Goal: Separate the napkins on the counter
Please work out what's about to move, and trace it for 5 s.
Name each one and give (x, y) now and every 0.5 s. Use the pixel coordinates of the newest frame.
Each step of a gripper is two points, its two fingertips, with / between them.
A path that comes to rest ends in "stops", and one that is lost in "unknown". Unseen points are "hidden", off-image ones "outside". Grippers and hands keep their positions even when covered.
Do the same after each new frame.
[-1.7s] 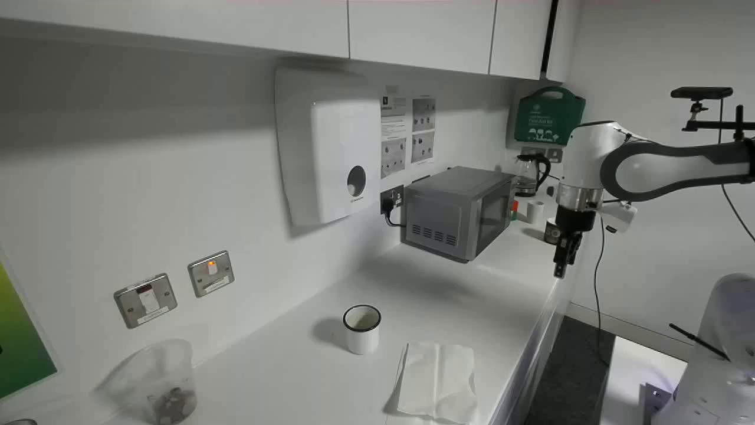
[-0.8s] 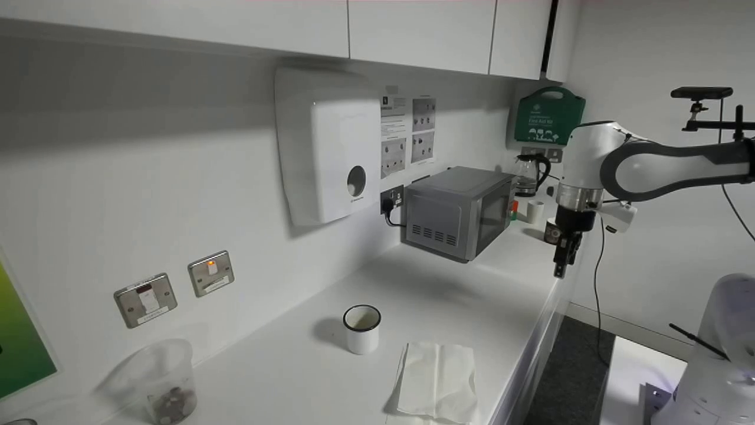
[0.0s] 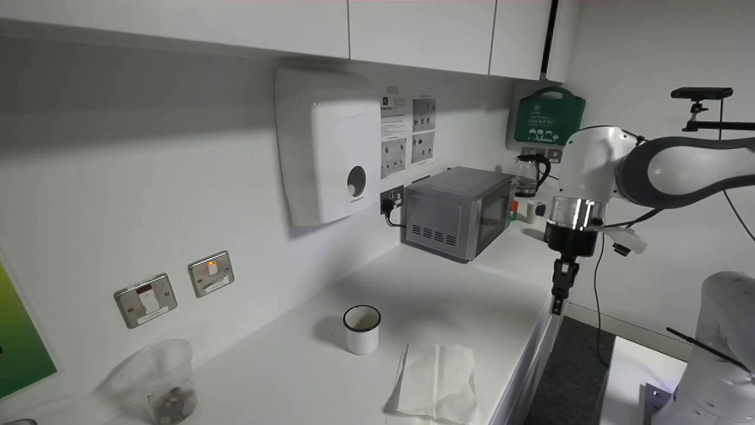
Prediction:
gripper: (559, 301)/(554, 313) (531, 355)/(531, 386) (496, 362)/(503, 404) (478, 382)/outside (462, 396)/outside (450, 394)/outside (442, 383)/outside (440, 377)/outside (440, 377)/outside (437, 372)/(433, 421) (438, 366)/(434, 414)

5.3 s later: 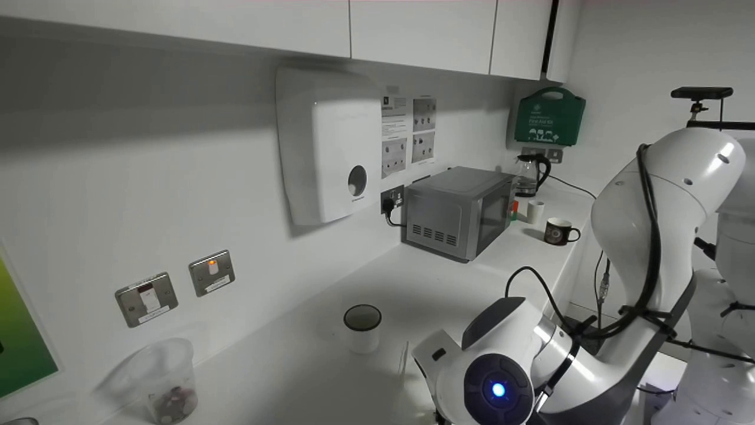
white paper napkin: (439, 380) (441, 375) (442, 370) (444, 345) (446, 306) (446, 267) (449, 249) (458, 246) (471, 259) (475, 276) hidden
gripper: (441, 370)/(438, 413) (440, 382)/(439, 396) (442, 386)/(442, 387) (438, 369)/(438, 369) (449, 293)/(449, 294) (458, 251)/(458, 252) (455, 233)/(454, 233) (462, 230)/(461, 230) (472, 245)/(472, 246) (473, 263)/(473, 263) (466, 282)/(466, 282)

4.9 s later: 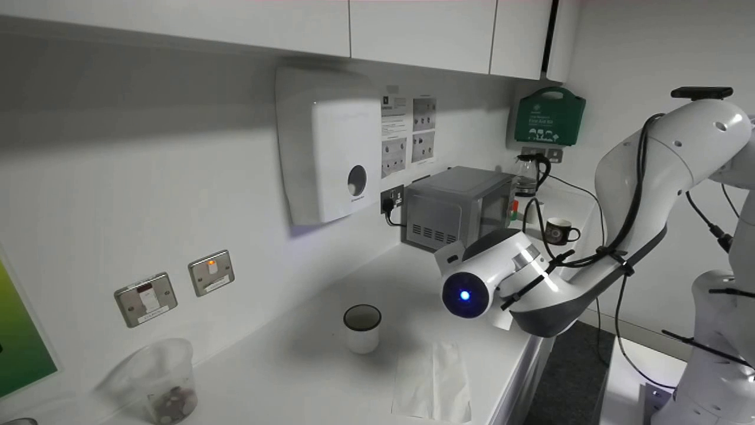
gripper: (467, 278)/(467, 278) (465, 288)/(465, 288) (463, 290)/(463, 291) (465, 282)/(460, 301) (466, 278)/(458, 311) (465, 283)/(457, 316) (463, 292)/(455, 325) (464, 290)/(456, 324) (468, 284)/(460, 315) (467, 298)/(461, 328) (470, 311)/(467, 340)

